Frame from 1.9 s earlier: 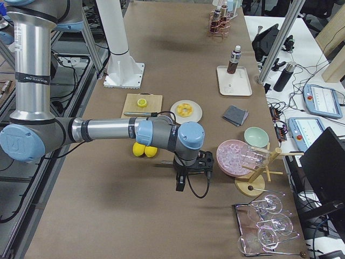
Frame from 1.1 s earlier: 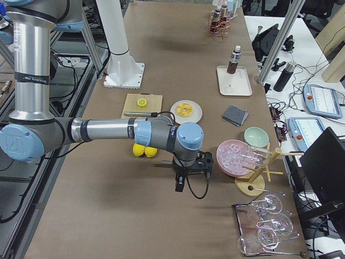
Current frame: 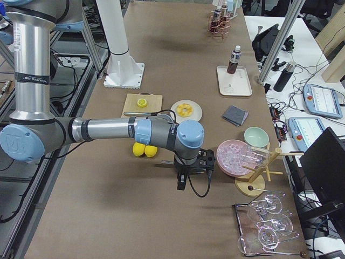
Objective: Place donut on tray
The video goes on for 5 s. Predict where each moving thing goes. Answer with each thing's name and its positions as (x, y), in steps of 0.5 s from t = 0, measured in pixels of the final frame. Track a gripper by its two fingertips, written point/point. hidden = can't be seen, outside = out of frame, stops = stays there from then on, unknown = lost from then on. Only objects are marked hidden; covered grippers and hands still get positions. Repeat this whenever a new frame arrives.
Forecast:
black robot gripper: (181, 190)/(182, 186) (182, 189)/(183, 185) (183, 188)/(184, 184) (185, 187)/(185, 182) (187, 178)/(187, 174) (186, 163)/(187, 159) (186, 146)/(186, 142) (184, 137)/(185, 133) (182, 133)/(183, 129) (181, 130)/(181, 125) (180, 128)/(181, 124)

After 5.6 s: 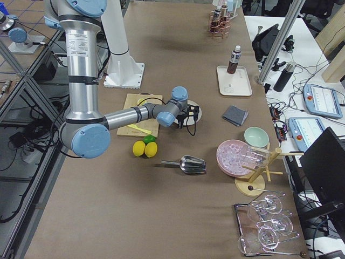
white plate: (186, 113) (194, 103) (203, 93) (212, 84) (228, 80) (233, 80) (233, 81) stops
black robot gripper: (181, 127)/(181, 124) (190, 117)/(190, 113) (199, 107)/(200, 103) (209, 97)/(209, 93) (222, 91)/(223, 87) (226, 89)/(227, 86) (227, 90)/(228, 87) (228, 91)/(229, 87) (229, 93)/(229, 89) (225, 102)/(226, 98) (216, 126)/(216, 122)

